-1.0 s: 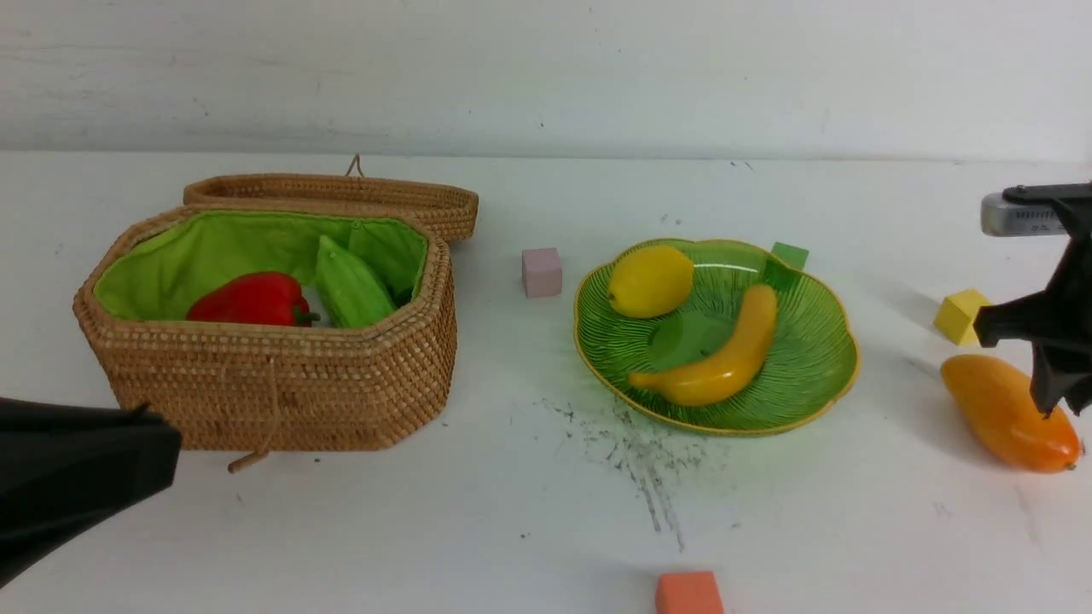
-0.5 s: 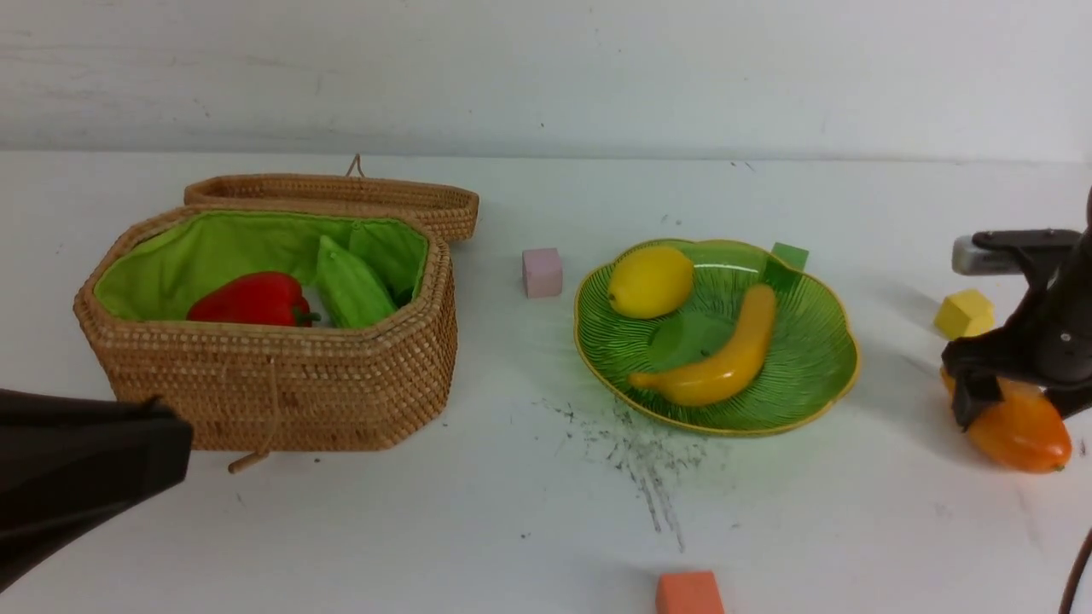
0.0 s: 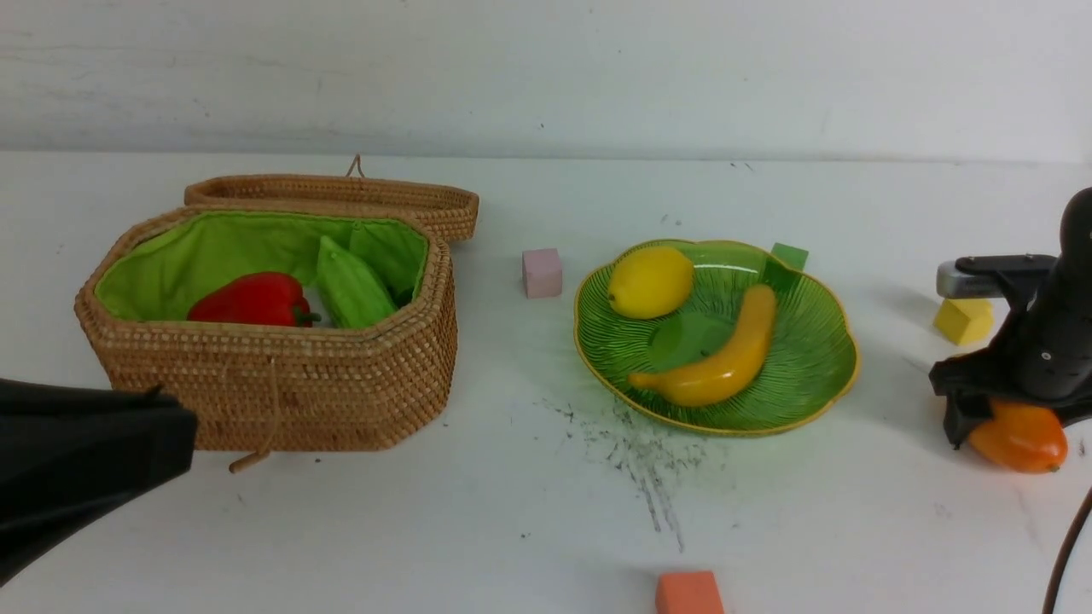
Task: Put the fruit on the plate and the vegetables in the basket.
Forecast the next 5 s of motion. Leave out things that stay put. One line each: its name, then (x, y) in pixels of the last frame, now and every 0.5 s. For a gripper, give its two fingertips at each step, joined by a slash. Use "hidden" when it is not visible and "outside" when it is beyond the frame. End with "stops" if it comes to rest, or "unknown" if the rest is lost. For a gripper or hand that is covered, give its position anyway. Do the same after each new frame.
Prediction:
orange mango: (1008, 421) (1011, 426) (957, 302) (778, 276) (763, 312) (720, 332) stops
yellow banana: (720, 362) (720, 362) (720, 362) (720, 362) (732, 372) (758, 382) stops
robot's left gripper: (180, 428)/(188, 435) (180, 427)/(188, 436) (179, 427)/(189, 436) (179, 425)/(190, 436) (177, 425)/(189, 436) (152, 381)/(163, 391) (15, 557)/(15, 557) outside outside stops
robot's right gripper: (945, 440)/(1017, 436) (945, 441)/(1018, 437) (884, 314)/(956, 323) (725, 288)/(786, 285) (732, 290)/(803, 284) (926, 188)/(944, 185) outside outside outside outside outside

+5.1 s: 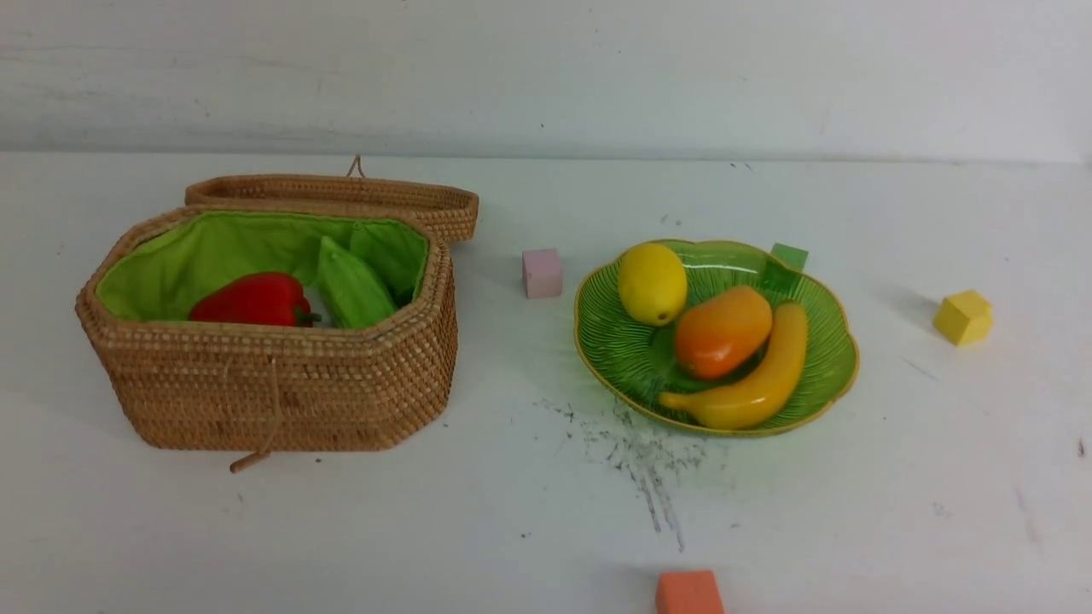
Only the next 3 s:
robot's left gripper: outside outside (69, 593)/(71, 594) outside stops

